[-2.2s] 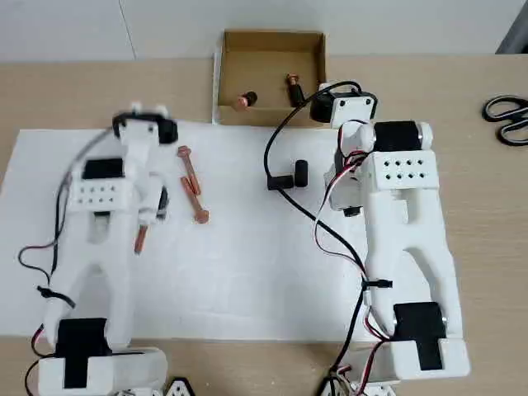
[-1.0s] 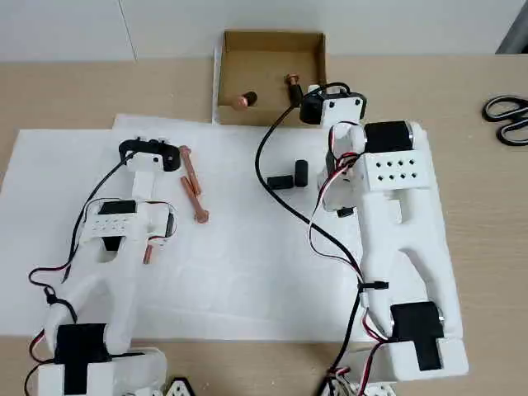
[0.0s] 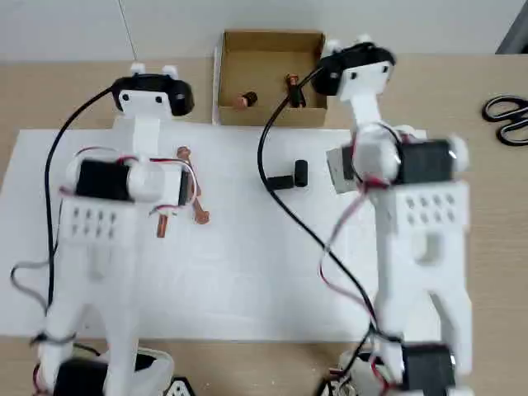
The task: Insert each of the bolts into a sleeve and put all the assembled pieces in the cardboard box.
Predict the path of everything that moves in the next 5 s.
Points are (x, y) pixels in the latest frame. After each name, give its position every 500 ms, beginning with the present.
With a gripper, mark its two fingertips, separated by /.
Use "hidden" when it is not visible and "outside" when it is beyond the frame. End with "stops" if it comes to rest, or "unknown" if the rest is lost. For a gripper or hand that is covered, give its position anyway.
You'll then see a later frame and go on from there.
copper bolt: (165, 211) (180, 185) (196, 159) (201, 155) (219, 166) (235, 173) (249, 177) (248, 182) (254, 188) (254, 188) (256, 194)
left gripper: (160, 198)/(172, 200) (176, 175)/(190, 175) (192, 152)/(208, 151) (197, 150)/(215, 148) (215, 161)/(231, 160) (231, 169)/(247, 168) (244, 173)/(261, 172) (243, 178)/(260, 177) (249, 185)/(266, 185) (249, 185)/(266, 185) (250, 190)/(267, 192)
right gripper: (340, 167)/(357, 164) (326, 182)/(343, 177) (312, 197)/(329, 190) (271, 223)/(288, 214) (252, 236)/(269, 225) stops

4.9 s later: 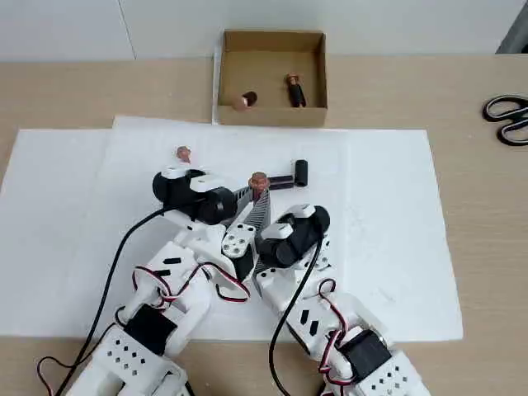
copper bolt: (257, 191) (254, 205) (253, 218) (257, 225) (263, 230) hidden hidden hidden hidden hidden hidden
left gripper: (251, 187)/(267, 189) (248, 203)/(264, 204) (247, 216)/(262, 218) (231, 208)/(260, 212) (169, 193)/(215, 195) (110, 197)/(156, 193) (110, 200)/(157, 195) (110, 202)/(157, 198) stops
right gripper: (251, 238)/(268, 227) (249, 238)/(266, 227) (249, 238)/(266, 227) (251, 239)/(270, 229) (290, 230)/(309, 223) (334, 192)/(353, 187) (310, 130)/(327, 126) (286, 69)/(301, 65) (276, 64)/(292, 59) (273, 73)/(291, 69) (288, 88)/(309, 83)

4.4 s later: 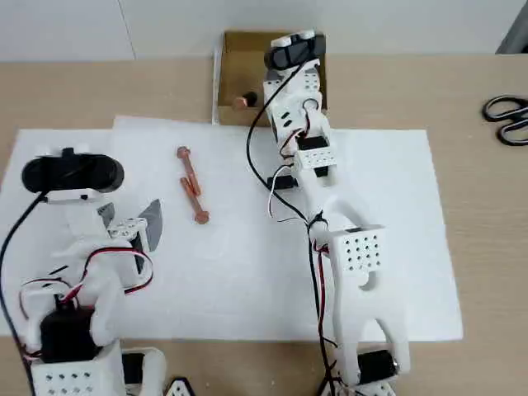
left gripper: (112, 203)/(158, 199) (112, 204)/(158, 200) (112, 206)/(158, 202) (96, 202)/(144, 196) (85, 199)/(134, 192) (85, 200)/(134, 193) stops
right gripper: (271, 70)/(287, 66) (285, 85)/(306, 80) (299, 100)/(324, 94) (328, 107)/(361, 102) (343, 159)/(382, 155) (336, 186)/(373, 181) (317, 162)/(349, 158) (294, 150)/(320, 146) (277, 159)/(304, 153) (276, 168)/(305, 162) (287, 174)/(312, 168)

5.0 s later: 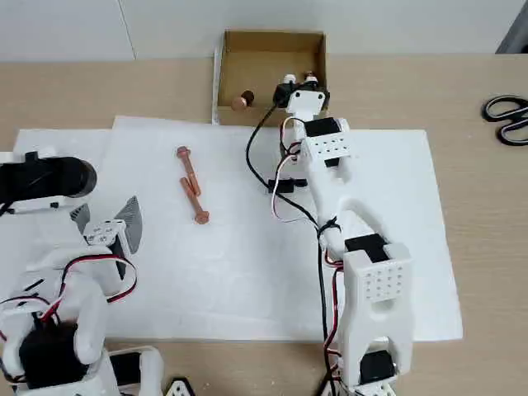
copper bolt: (190, 170) (190, 170) (190, 170) (190, 170) (190, 170) (190, 170) (190, 170) (190, 170) (190, 170) (190, 170) (196, 157)
left gripper: (87, 204)/(135, 196) (87, 204)/(135, 196) (87, 204)/(135, 196) (87, 205)/(135, 197) (88, 208)/(136, 201) (88, 212)/(137, 205) (96, 200)/(139, 195) (153, 153)/(186, 150) (165, 157)/(192, 158) (177, 160)/(196, 163) (189, 148)/(201, 148)
right gripper: (287, 174)/(312, 168) (290, 175)/(312, 170) (292, 176)/(313, 172) (295, 177)/(313, 173) (295, 178)/(311, 175) (295, 178)/(309, 176) (303, 174)/(318, 171) stops

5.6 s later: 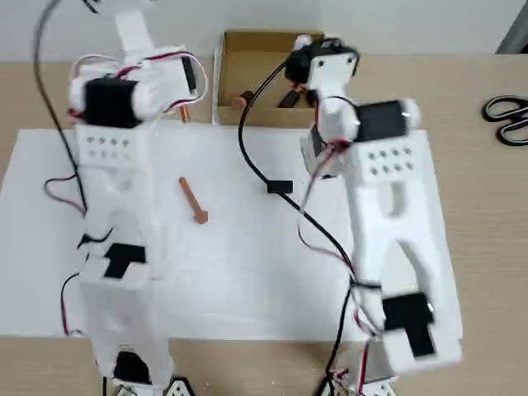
copper bolt: (180, 94) (138, 83) (141, 115) (161, 133) (191, 141) (221, 149) (245, 160) (247, 166) (246, 175) (244, 185) (243, 192)
black sleeve: hidden (353, 158) (322, 191) (300, 206) (284, 211) (268, 215) (256, 219) stops
left gripper: (172, 83)/(186, 82) (130, 78)/(149, 75) (134, 111)/(153, 107) (154, 129)/(173, 126) (185, 137)/(203, 135) (215, 145)/(233, 143) (237, 154)/(255, 155) (239, 162)/(257, 163) (239, 172)/(256, 173) (237, 185)/(252, 186) (236, 192)/(252, 194)
right gripper: (313, 152)/(329, 148) (341, 161)/(365, 157) (309, 190)/(333, 184) (288, 205)/(311, 198) (272, 210)/(294, 203) (256, 216)/(277, 208) (246, 223)/(266, 213) stops

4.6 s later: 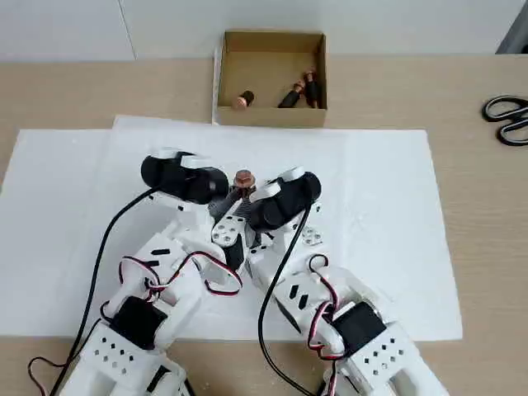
copper bolt: (243, 187) (243, 193) (243, 198) (245, 204) (251, 210) (260, 210) hidden (282, 116) hidden hidden hidden
black sleeve: (254, 219) (253, 218) (251, 217) (250, 217) (252, 220) (268, 214) (293, 185) (284, 113) (285, 74) (281, 84) hidden
left gripper: (236, 187)/(252, 189) (236, 193)/(252, 195) (236, 199)/(252, 201) (235, 204)/(253, 208) (227, 205)/(263, 214) (192, 196)/(236, 202) (128, 208)/(174, 197) (134, 216)/(180, 207) stops
right gripper: (244, 224)/(264, 213) (243, 223)/(263, 213) (242, 222)/(262, 212) (242, 222)/(261, 212) (242, 223)/(263, 214) (257, 218)/(277, 209) (281, 188)/(301, 181) (272, 112)/(293, 108) (275, 70)/(294, 67) (270, 81)/(291, 78) (266, 77)/(297, 71)

